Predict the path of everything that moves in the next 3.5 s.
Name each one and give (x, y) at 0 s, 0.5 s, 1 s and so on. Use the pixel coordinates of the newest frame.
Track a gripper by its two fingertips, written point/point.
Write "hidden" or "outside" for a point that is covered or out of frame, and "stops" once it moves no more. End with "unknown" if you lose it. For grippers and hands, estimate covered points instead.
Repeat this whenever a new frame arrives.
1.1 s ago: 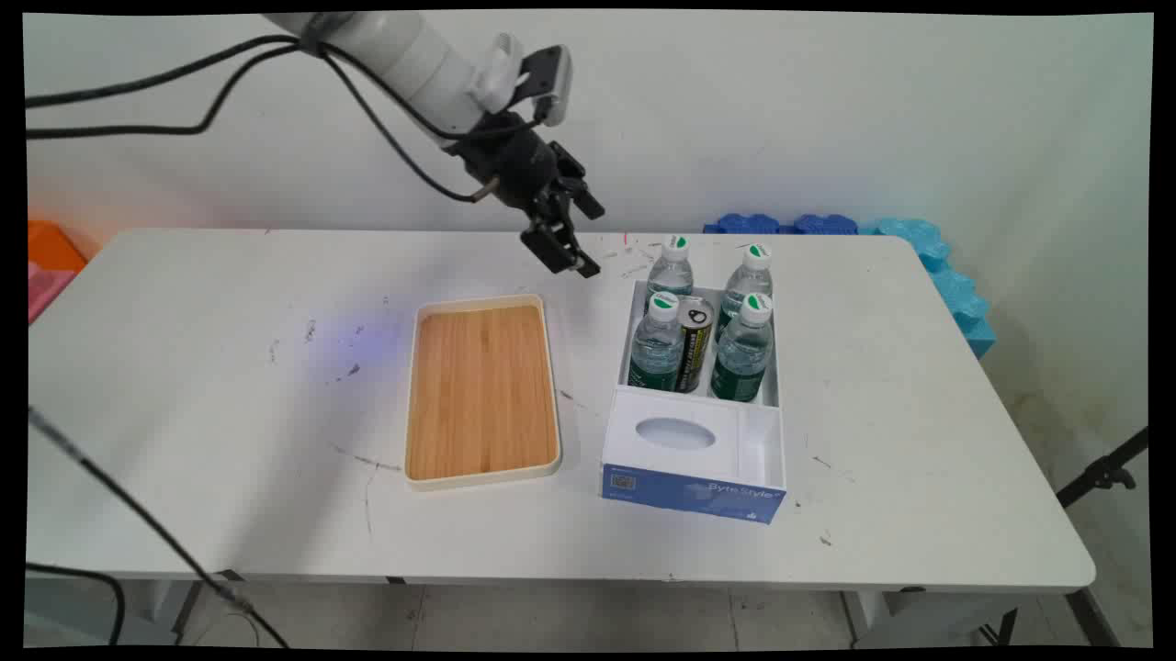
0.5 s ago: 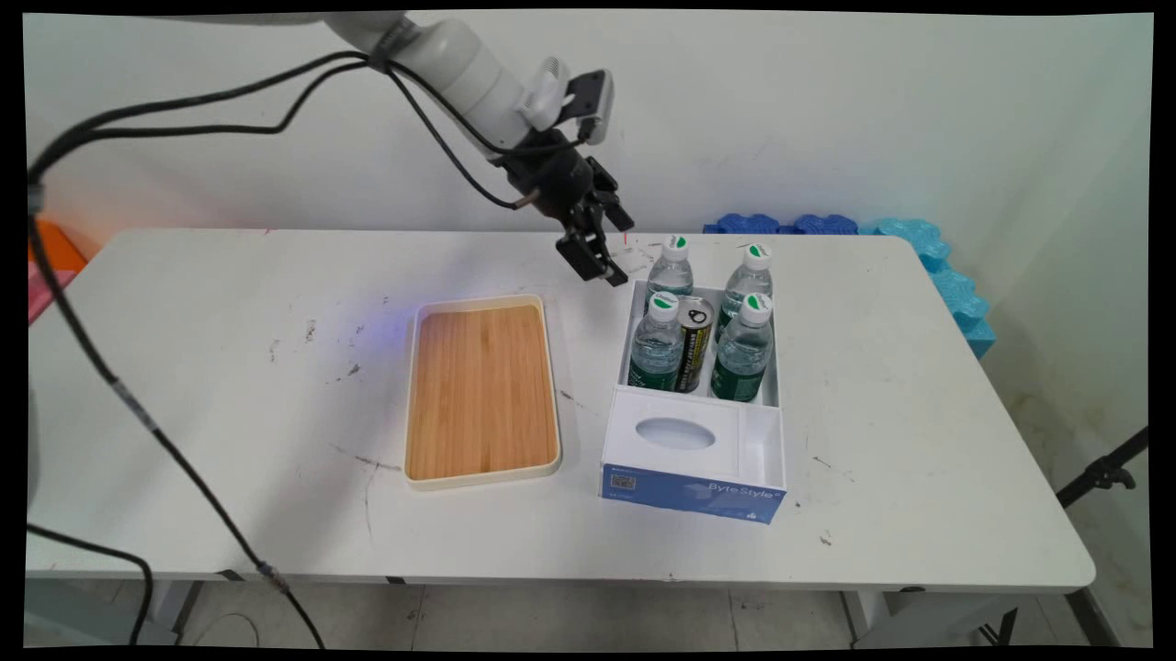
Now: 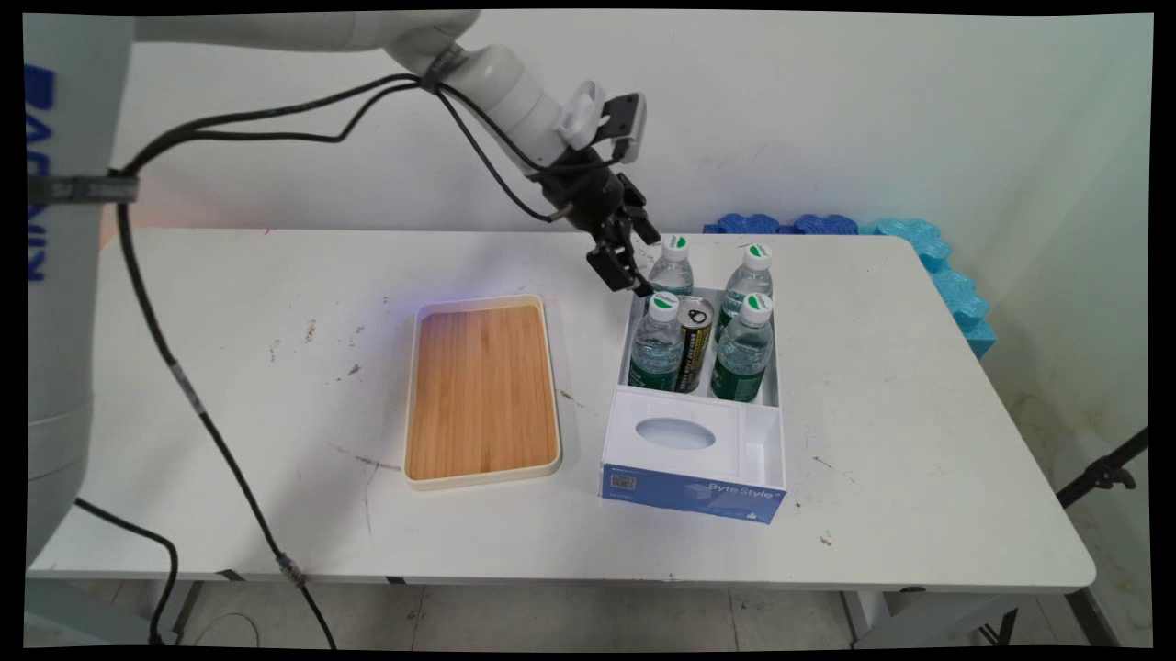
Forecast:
clear water bottle with green label: (667, 294) (672, 290) (674, 288) (660, 248) (606, 212) (556, 213) (531, 237) (506, 260)
black robot gripper: (649, 292)/(656, 241) (666, 294)/(668, 256) (670, 292)/(670, 263) (656, 253)/(658, 228) (604, 216)/(603, 190) (553, 215)/(551, 190) (529, 239)/(526, 215) (506, 264)/(501, 240)

